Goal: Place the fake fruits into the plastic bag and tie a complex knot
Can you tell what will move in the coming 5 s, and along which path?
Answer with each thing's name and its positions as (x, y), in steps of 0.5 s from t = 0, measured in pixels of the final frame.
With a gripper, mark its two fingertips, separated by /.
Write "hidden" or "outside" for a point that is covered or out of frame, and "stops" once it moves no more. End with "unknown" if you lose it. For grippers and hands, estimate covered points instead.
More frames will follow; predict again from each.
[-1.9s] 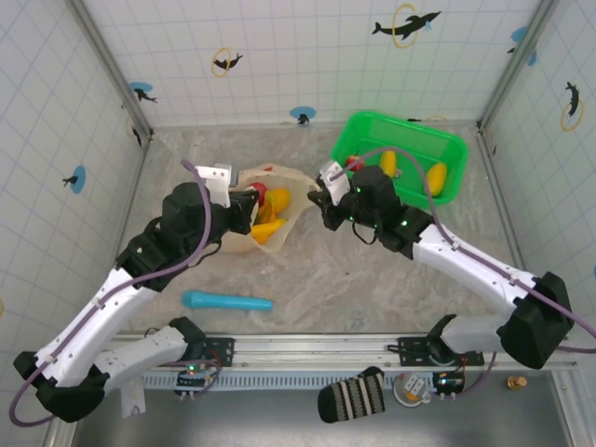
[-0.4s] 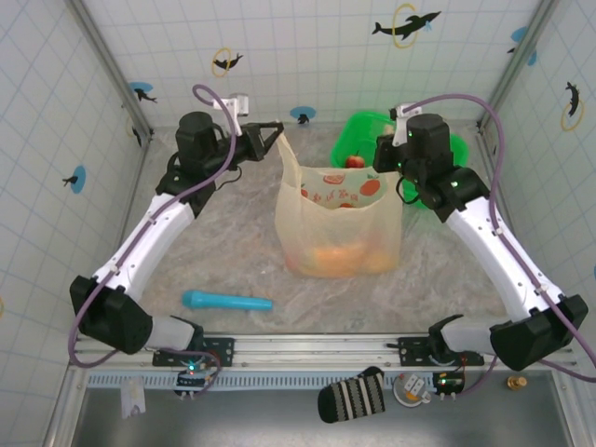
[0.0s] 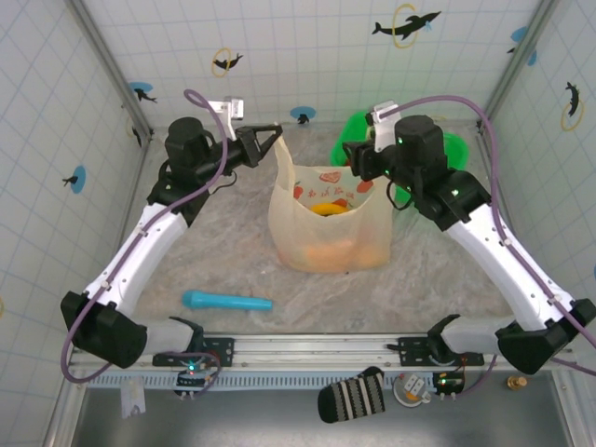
robot's left gripper: (280, 129)/(280, 129) (282, 128)/(282, 128) (281, 132)/(284, 133) (249, 128)/(266, 135) (292, 194)/(306, 211) (312, 196)/(313, 196) (320, 201)/(320, 201) stops
robot's right gripper: (346, 145)/(372, 135) (289, 158)/(308, 143) (284, 142)/(284, 142) (298, 150)/(298, 150) (305, 164)/(305, 164) (299, 162)/(300, 161) (287, 145)/(297, 142) (325, 133)/(335, 134) (325, 159)/(337, 167) (322, 151)/(329, 157) (316, 164)/(323, 171)

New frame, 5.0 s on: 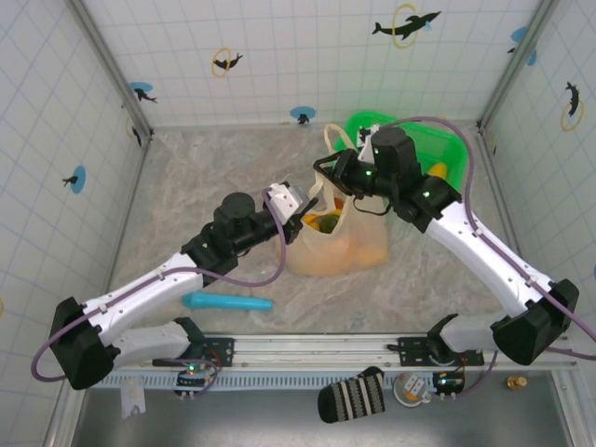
yellow fake banana: (322, 215) (322, 214) (328, 215) (346, 215) (341, 214) (338, 218) stops
dark green fake fruit: (329, 224) (329, 224) (333, 225) (347, 227) (343, 226) (339, 230) stops
robot's left gripper: (316, 201)/(316, 201) (317, 204)/(317, 204) (302, 198)/(315, 214) (268, 180)/(293, 201) (287, 183)/(305, 216) (309, 178)/(320, 211) (316, 201)/(320, 222) (320, 200)/(326, 220) (324, 209)/(324, 209) (325, 211)/(325, 212) (323, 204)/(327, 218)
robot's right gripper: (316, 164)/(323, 171) (311, 158)/(314, 161) (312, 159)/(312, 159) (308, 143)/(308, 143) (302, 156)/(302, 156) (291, 178)/(291, 178) (297, 173)/(297, 173) (299, 182)/(299, 182) (315, 187)/(316, 175) (310, 189)/(310, 184) (309, 179)/(309, 179)

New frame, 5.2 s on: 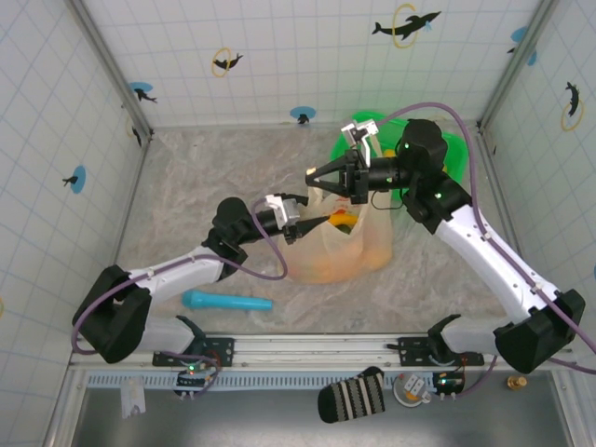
robot's left gripper: (324, 200)/(328, 217) (329, 201)/(331, 209) (318, 201)/(318, 201) (319, 211)/(319, 211) (320, 220)/(321, 220) (319, 220)/(320, 220) (310, 213)/(310, 213) (311, 215)/(311, 216) (312, 218)/(312, 218) (310, 213)/(310, 214) (319, 207)/(319, 207)
robot's right gripper: (307, 179)/(307, 179) (306, 182)/(306, 182) (328, 176)/(333, 162) (305, 193)/(316, 175) (310, 181)/(310, 181) (325, 182)/(333, 172) (349, 174)/(377, 142) (366, 179)/(383, 156) (353, 176)/(358, 160) (345, 182)/(345, 182) (341, 204)/(341, 204)

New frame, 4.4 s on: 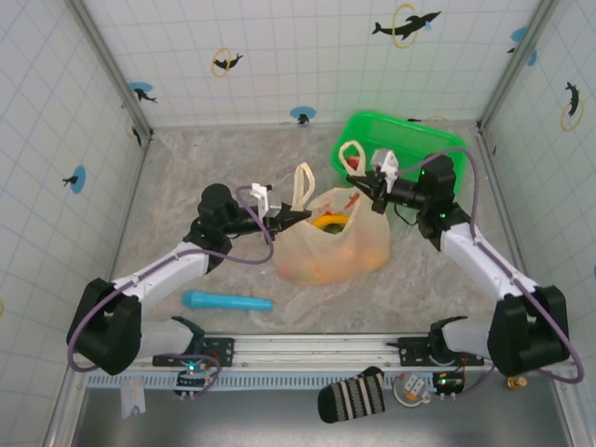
translucent beige plastic bag: (332, 230) (331, 234) (330, 238) (328, 240) (327, 240) (326, 242) stops
plump yellow fake fruit: (373, 256) (373, 259) (372, 262) (371, 263) (370, 261) (369, 260) hidden hidden hidden (367, 266) (367, 266)
robot's left gripper: (309, 214)/(309, 214) (317, 207)/(317, 207) (325, 210)/(325, 210) (328, 211)/(329, 213) (325, 210)/(326, 224) (326, 214)/(326, 229) (328, 202)/(329, 224) (330, 197)/(332, 214) (332, 208)/(332, 208) (332, 211)/(332, 211) (332, 214)/(332, 215)
robot's right gripper: (347, 177)/(347, 177) (339, 204)/(339, 204) (334, 205)/(334, 205) (326, 204)/(326, 204) (334, 191)/(334, 191) (327, 210)/(327, 210) (323, 206)/(323, 206) (320, 207)/(320, 207) (320, 210)/(326, 201) (332, 221)/(345, 197) (315, 205)/(321, 195)

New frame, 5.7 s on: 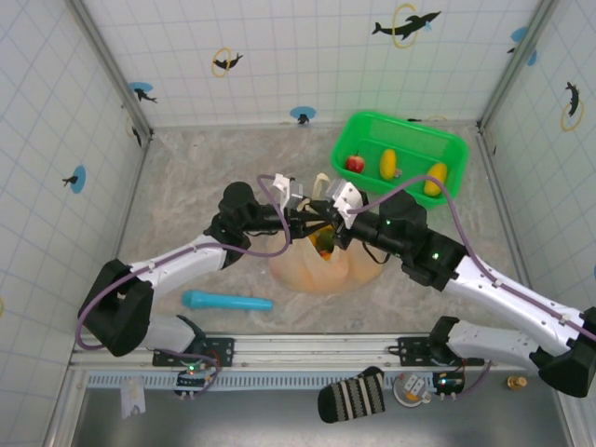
robot's left gripper: (333, 211)/(333, 221) (333, 211)/(333, 219) (332, 216)/(332, 216) (332, 217)/(332, 217) (330, 210)/(330, 211) (329, 208)/(329, 209) (327, 203)/(329, 214) (320, 196)/(321, 211) (319, 191)/(319, 208) (324, 199)/(326, 212) (328, 205)/(328, 205)
robot's right gripper: (311, 204)/(311, 204) (303, 205)/(303, 205) (321, 197)/(338, 177) (319, 172)/(324, 167) (336, 177)/(336, 177) (335, 209)/(335, 209) (342, 207)/(342, 207) (344, 210)/(344, 210) (330, 235)/(330, 235) (323, 240)/(323, 240) (318, 243)/(324, 234)

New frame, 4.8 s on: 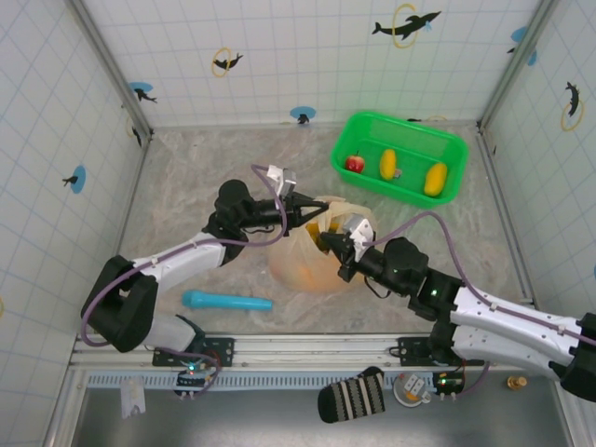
translucent beige plastic bag: (323, 248) (324, 248) (326, 252) (326, 252) (326, 252) (325, 252) (324, 252) (322, 253) (318, 257) (318, 260) (318, 262)
robot's left gripper: (327, 206)/(327, 206) (328, 209)/(328, 209) (326, 221)/(326, 221) (326, 223)/(326, 223) (326, 223)/(326, 223) (325, 215)/(325, 226) (319, 196)/(321, 223) (307, 178)/(314, 187) (291, 190)/(301, 194) (312, 214)/(317, 214) (310, 220)/(314, 220)
robot's right gripper: (322, 236)/(322, 236) (316, 246)/(327, 224) (326, 236)/(338, 210) (315, 237)/(318, 223) (318, 228)/(320, 222) (322, 217)/(322, 217) (330, 211)/(330, 211) (323, 215)/(323, 215) (316, 230)/(316, 230) (309, 243)/(309, 242) (305, 246)/(305, 246)

